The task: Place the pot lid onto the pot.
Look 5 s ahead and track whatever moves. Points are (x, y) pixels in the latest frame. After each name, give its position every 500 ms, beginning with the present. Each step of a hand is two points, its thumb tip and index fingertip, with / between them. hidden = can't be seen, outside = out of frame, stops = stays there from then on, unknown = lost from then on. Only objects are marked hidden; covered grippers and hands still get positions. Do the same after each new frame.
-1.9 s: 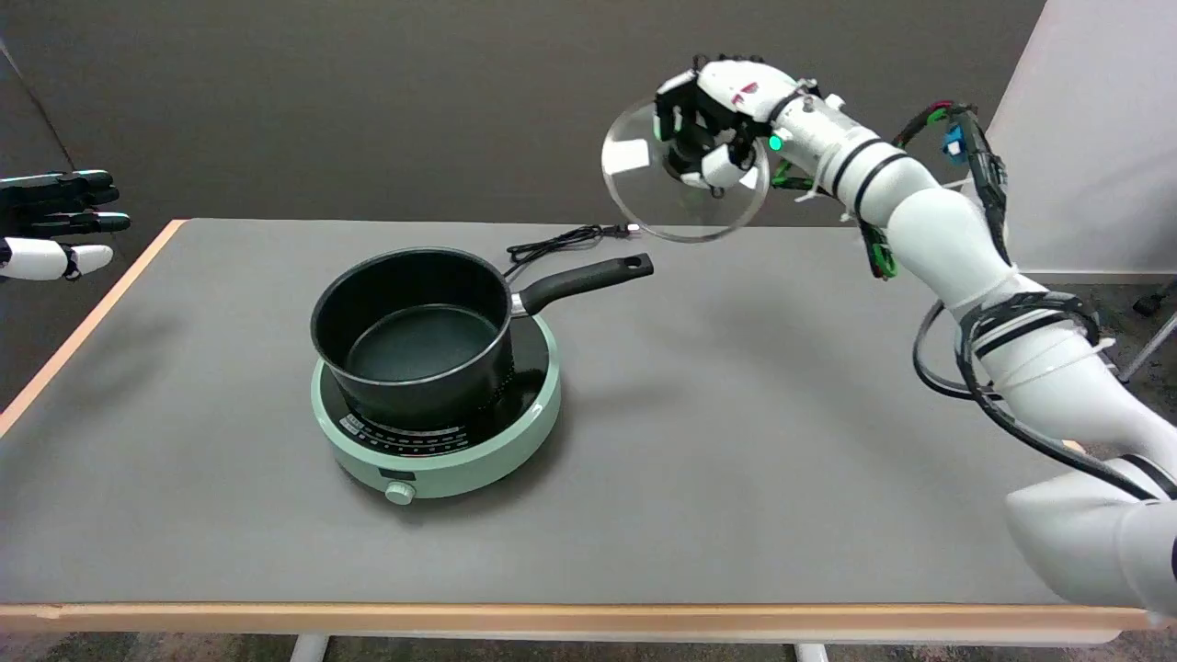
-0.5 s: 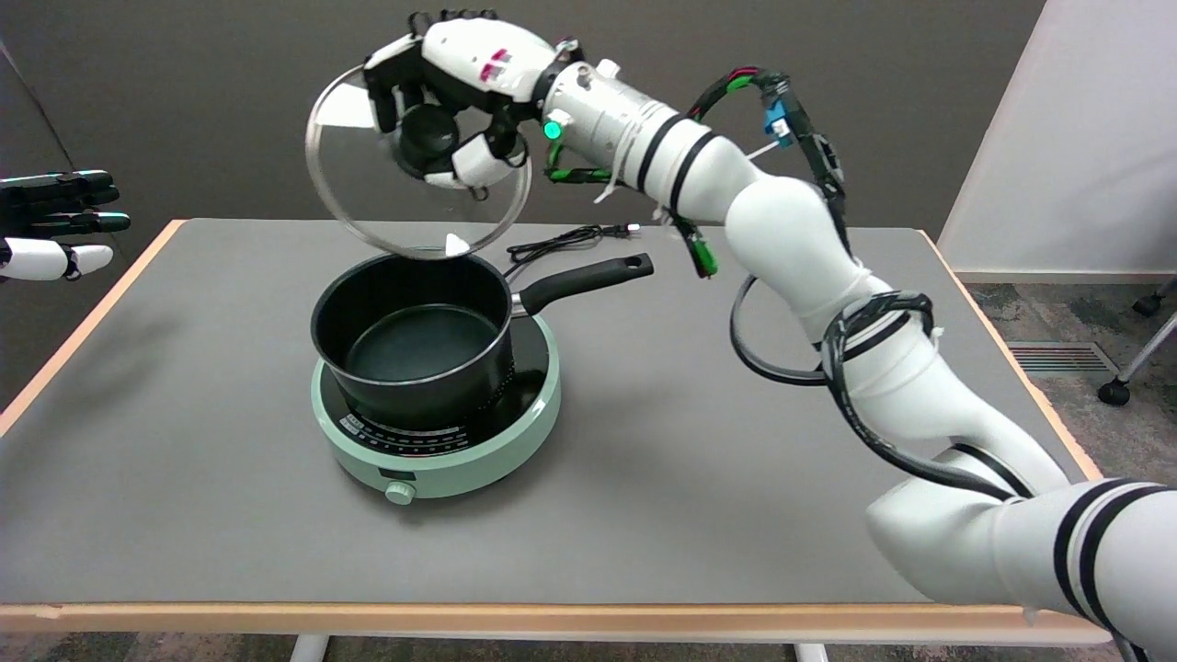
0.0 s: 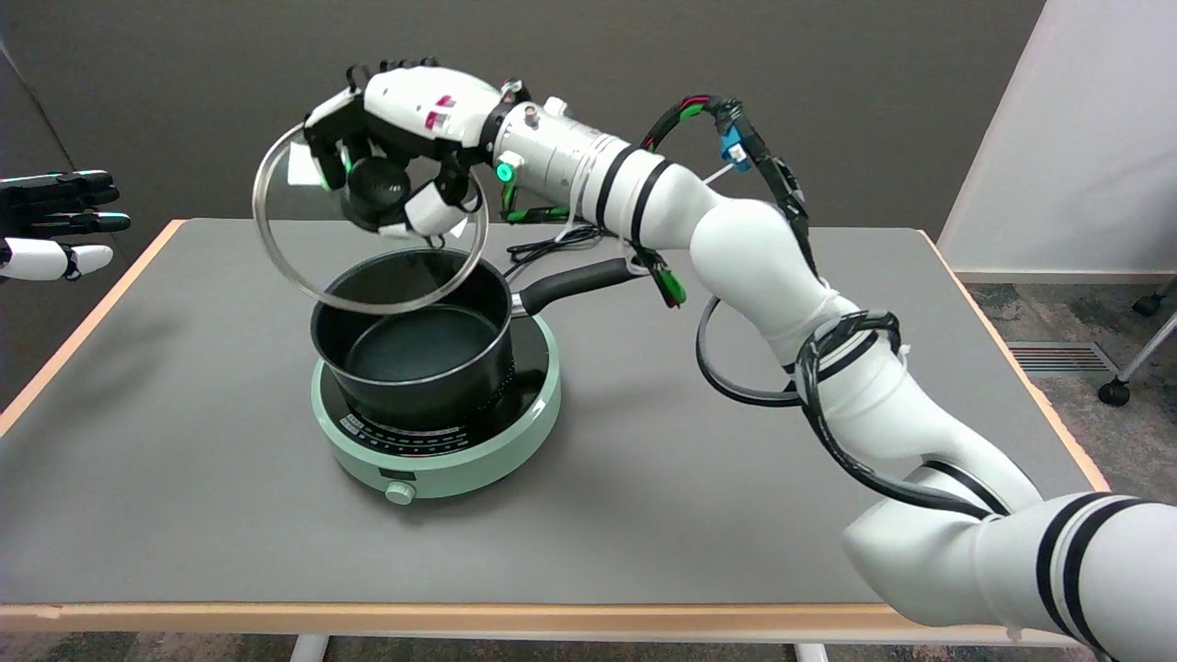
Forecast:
glass pot lid with black knob: (370, 215) (383, 267) (399, 293) (406, 305) (408, 300) (386, 296) (388, 310) (389, 324) stops
right robot hand: (383, 230)/(337, 186) (395, 278)/(348, 237) (412, 296)/(364, 259) (416, 307)/(366, 272) (414, 305)/(364, 270) (394, 300)/(342, 263) (393, 305)/(341, 271) (392, 310)/(339, 278) (387, 313)/(334, 282) (382, 316)/(329, 287) (383, 320)/(330, 291)

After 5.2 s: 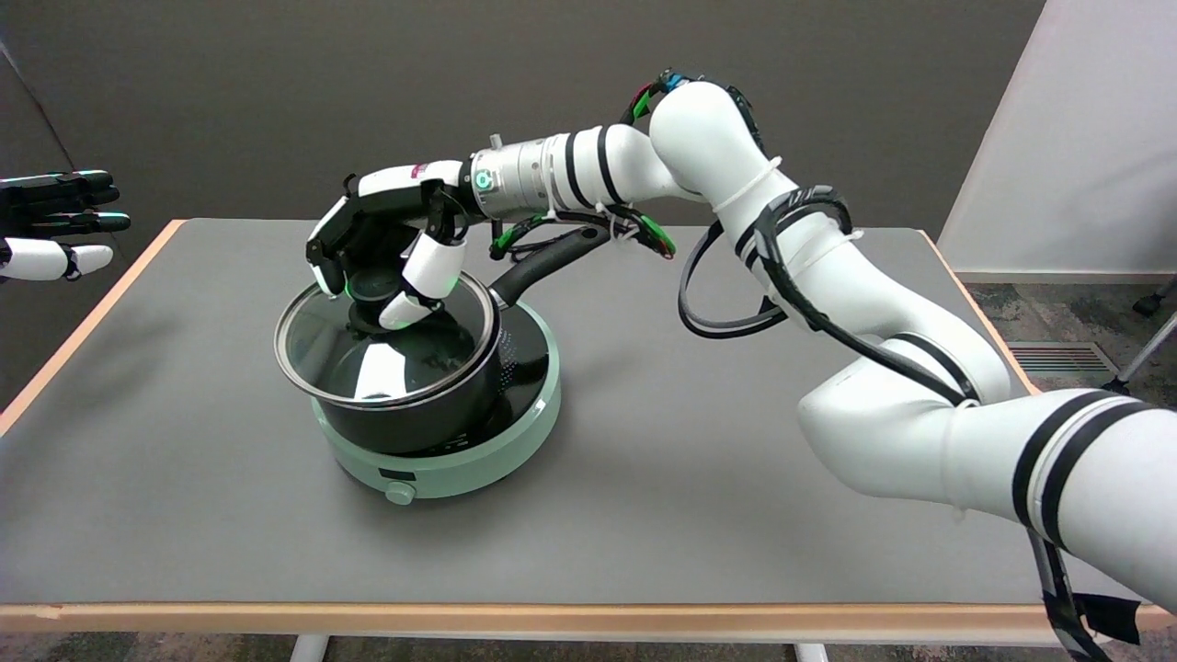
glass pot lid with black knob: (386, 333) (378, 336) (378, 336) (388, 332) (391, 327) (398, 321) (414, 321) (424, 320) (427, 322) (416, 311) (406, 303)
right robot hand: (384, 322)/(331, 292) (377, 315)/(331, 297) (373, 309)/(331, 300) (375, 306)/(332, 298) (378, 301)/(339, 292) (385, 299)/(351, 285) (396, 310)/(363, 285) (403, 319)/(370, 288) (405, 326)/(370, 294) (401, 320)/(364, 289) (397, 311)/(357, 282)

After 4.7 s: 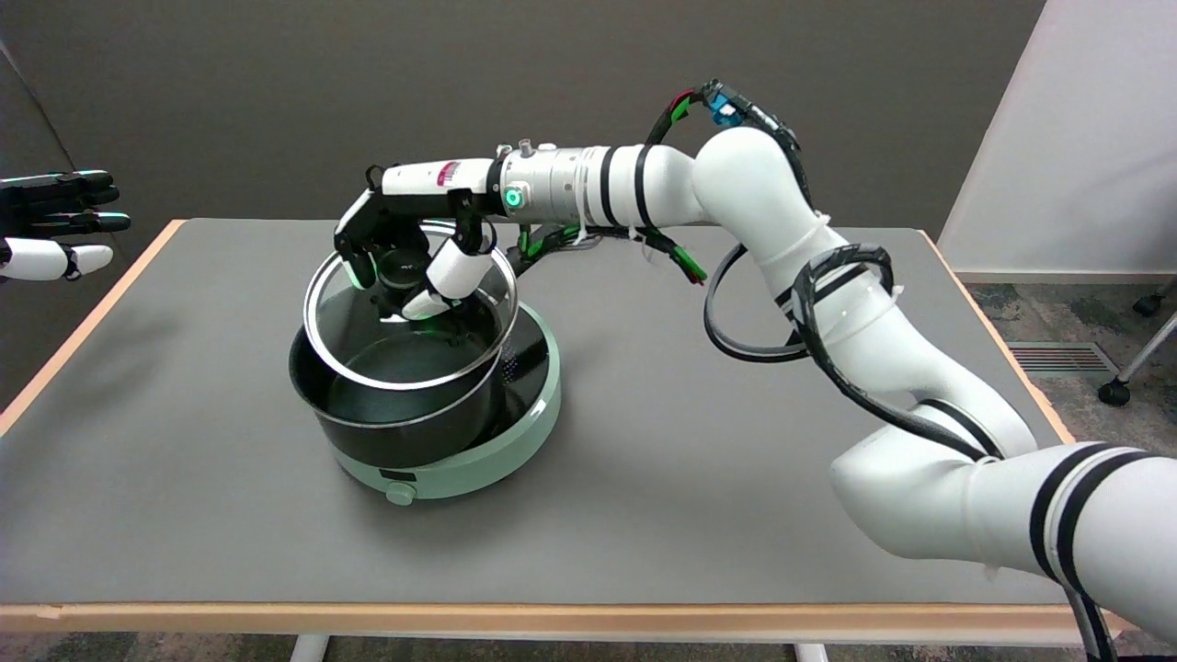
glass pot lid with black knob: (410, 305) (403, 302) (401, 320) (396, 331) (392, 342) (388, 332) (386, 326) (388, 326) (389, 331) (392, 339) (396, 344)
right robot hand: (397, 314)/(361, 285) (397, 309)/(355, 279) (397, 322)/(349, 291) (393, 330)/(344, 301) (388, 338)/(338, 311) (385, 331)/(335, 303) (384, 326)/(335, 300) (386, 326)/(335, 300) (391, 331)/(338, 306) stops

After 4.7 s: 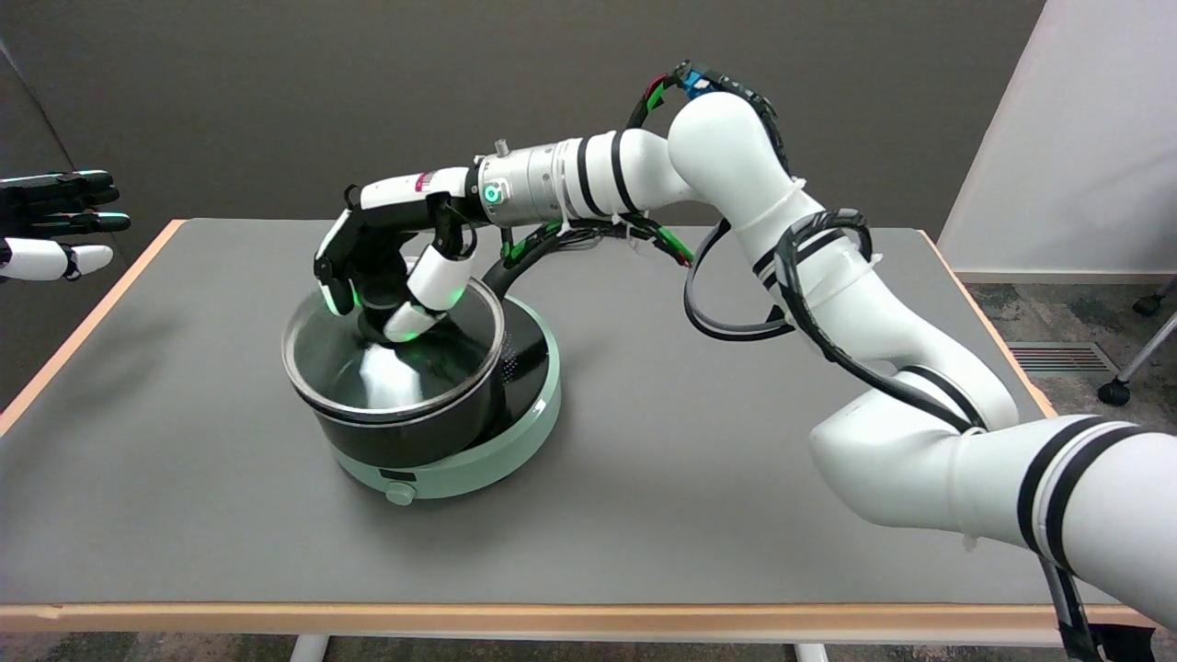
right robot hand: (386, 335)/(338, 313) (382, 328)/(338, 313) (377, 322)/(338, 313) (368, 309)/(342, 307) (370, 305)/(344, 298) (381, 289)/(342, 270) (375, 267)/(331, 234) (370, 276)/(327, 230) (369, 288)/(333, 238) (368, 300)/(339, 245) (368, 314)/(343, 256)

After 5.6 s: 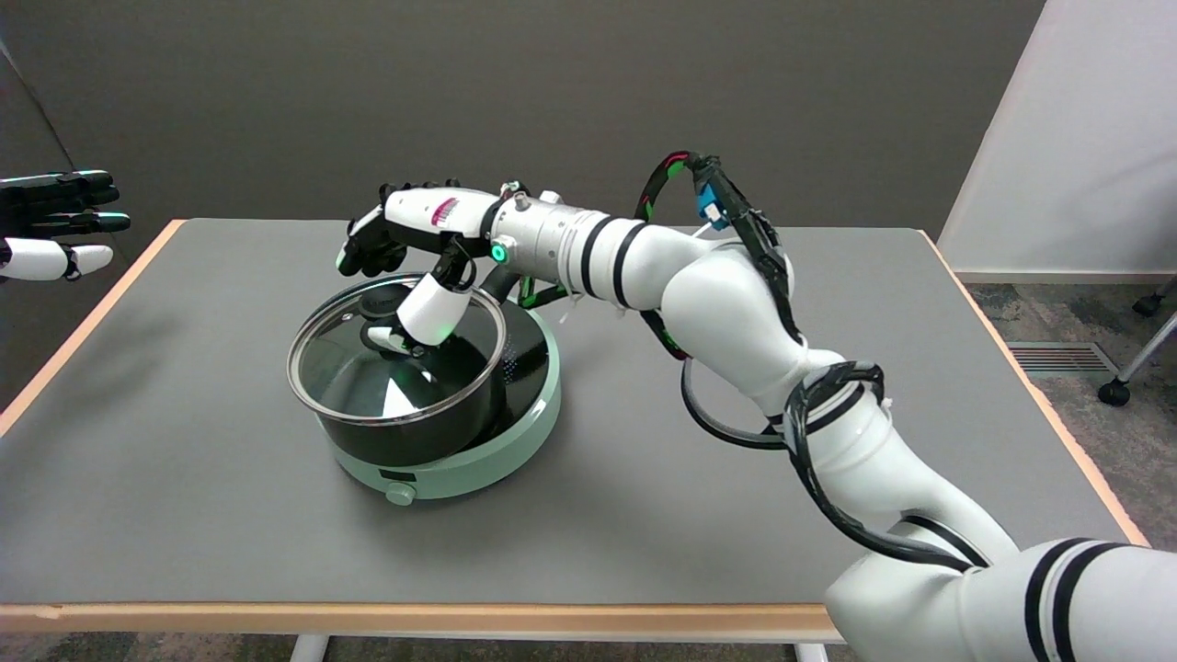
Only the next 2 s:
right robot hand: (368, 333)/(344, 272) (365, 330)/(342, 268) (366, 326)/(344, 265) (371, 315)/(348, 252) (394, 279)/(368, 217)

